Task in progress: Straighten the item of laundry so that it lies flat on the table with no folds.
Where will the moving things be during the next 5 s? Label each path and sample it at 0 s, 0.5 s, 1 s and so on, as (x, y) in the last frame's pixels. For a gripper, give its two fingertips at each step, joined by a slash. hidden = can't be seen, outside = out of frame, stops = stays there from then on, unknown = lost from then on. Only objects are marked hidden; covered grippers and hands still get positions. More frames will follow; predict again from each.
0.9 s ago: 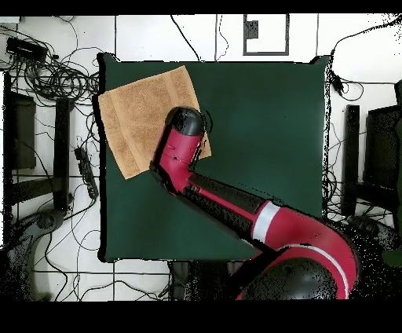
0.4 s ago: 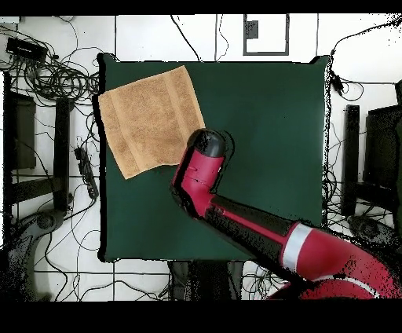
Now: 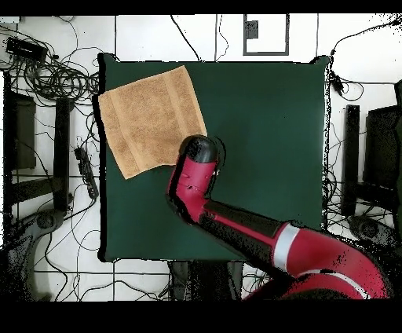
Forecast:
gripper: (212, 159)/(213, 171) (192, 152)/(193, 164) (182, 137)/(183, 149) (179, 114)/(181, 127) (179, 118)/(180, 130) (180, 118)/(180, 130) (181, 120)/(181, 132) (203, 142)/(202, 153) (226, 165)/(225, 177) (223, 160)/(222, 173) (206, 123)/(208, 137)

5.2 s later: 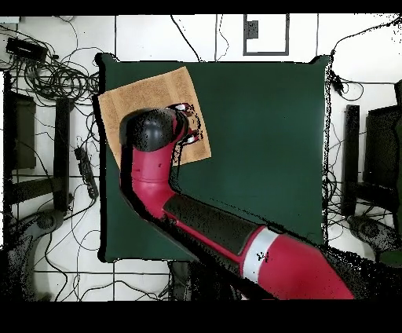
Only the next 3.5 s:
gripper: (194, 114)/(198, 128) (186, 123)/(190, 136) (191, 133)/(194, 145) (193, 144)/(196, 155) (192, 151)/(195, 162) (202, 155)/(204, 166) (240, 164)/(239, 176) (251, 176)/(249, 188)

